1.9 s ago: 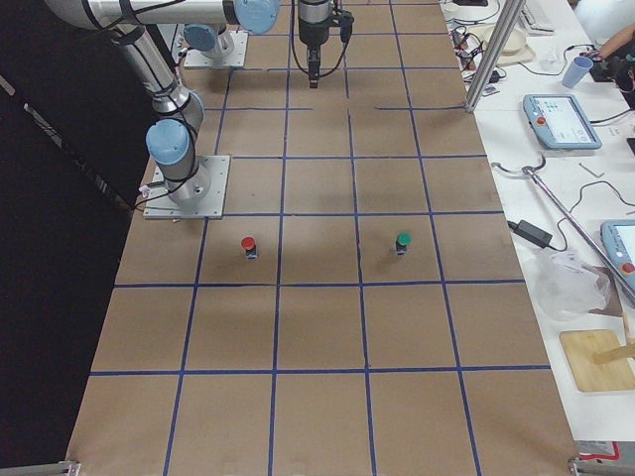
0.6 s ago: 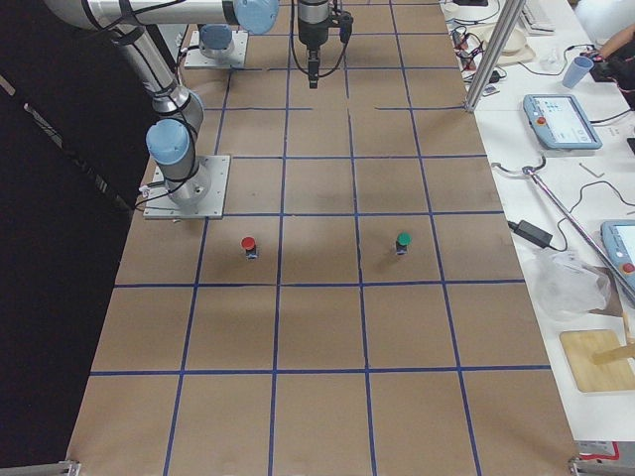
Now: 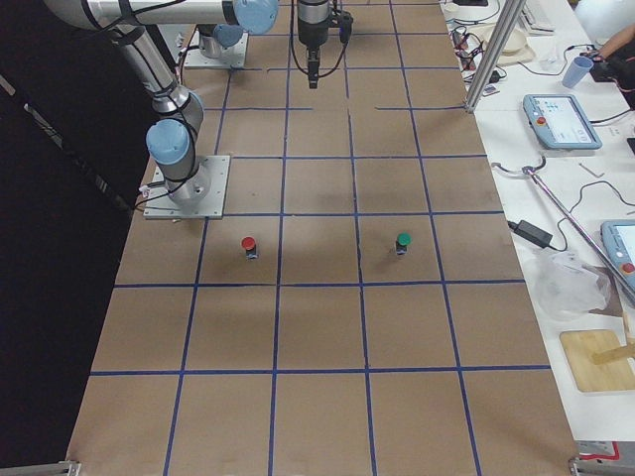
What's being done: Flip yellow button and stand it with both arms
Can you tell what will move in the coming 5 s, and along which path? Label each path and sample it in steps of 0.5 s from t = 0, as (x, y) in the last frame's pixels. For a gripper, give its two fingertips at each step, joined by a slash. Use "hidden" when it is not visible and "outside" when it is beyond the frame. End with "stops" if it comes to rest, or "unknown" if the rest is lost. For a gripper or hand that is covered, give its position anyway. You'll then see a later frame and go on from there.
robot's left gripper: outside outside outside/(330, 1) outside/(325, 8) (324, 2)/(324, 10) (325, 4)/(326, 8) outside/(332, 1) (340, 1)/(340, 2) outside outside outside
robot's right gripper: (313, 67)/(313, 88) (313, 67)/(312, 88) (312, 66)/(311, 86) (312, 65)/(311, 86) (311, 67)/(311, 87) (311, 68)/(310, 88) (311, 69)/(310, 90) (312, 68)/(308, 89) (317, 52)/(306, 75) (330, 35)/(309, 57) (340, 23)/(314, 40)

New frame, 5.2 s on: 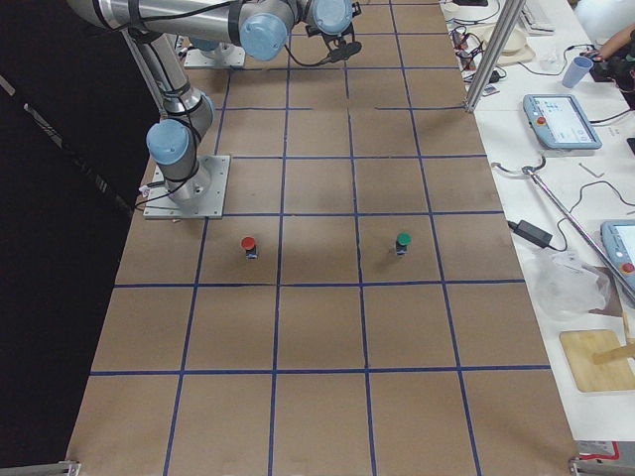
yellow push button: hidden hidden hidden hidden hidden hidden hidden hidden hidden (329, 12) (325, 46)
robot's right gripper: (346, 19)/(318, 32) outside outside outside outside outside outside outside outside outside/(329, 1) (331, 36)/(321, 45)

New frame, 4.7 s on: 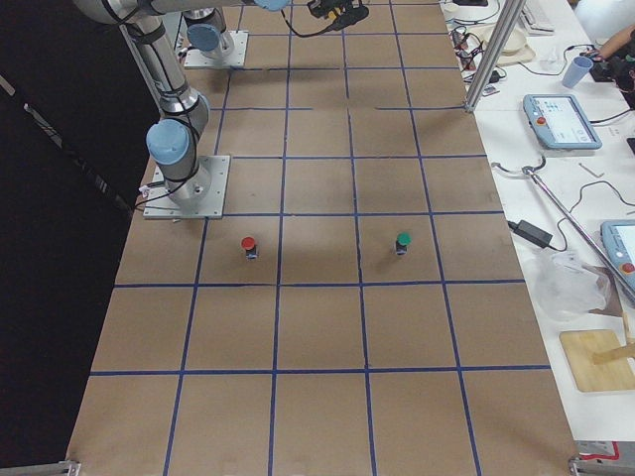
yellow push button: (329, 12) (322, 65) (316, 117) (323, 159) (324, 186) (322, 208) (319, 229) (319, 238) stops
robot's right gripper: (339, 8)/(326, 14) (327, 53)/(319, 63) (321, 105)/(322, 117) (324, 149)/(331, 159) (322, 186)/(334, 193) (317, 212)/(330, 217) (312, 226)/(325, 230) (312, 232)/(324, 234) (312, 234)/(325, 237) (308, 234)/(328, 237) (310, 227)/(332, 237)

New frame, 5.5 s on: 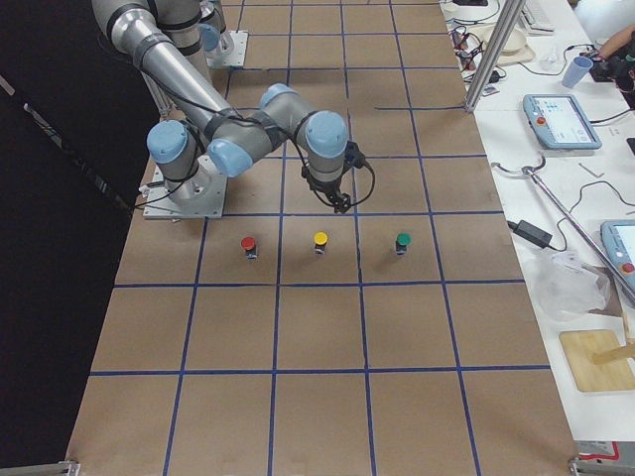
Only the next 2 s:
robot's right gripper: (314, 190)/(337, 211) (306, 135)/(318, 160) (302, 99)/(302, 124) (304, 77)/(302, 98) (313, 75)/(311, 95)

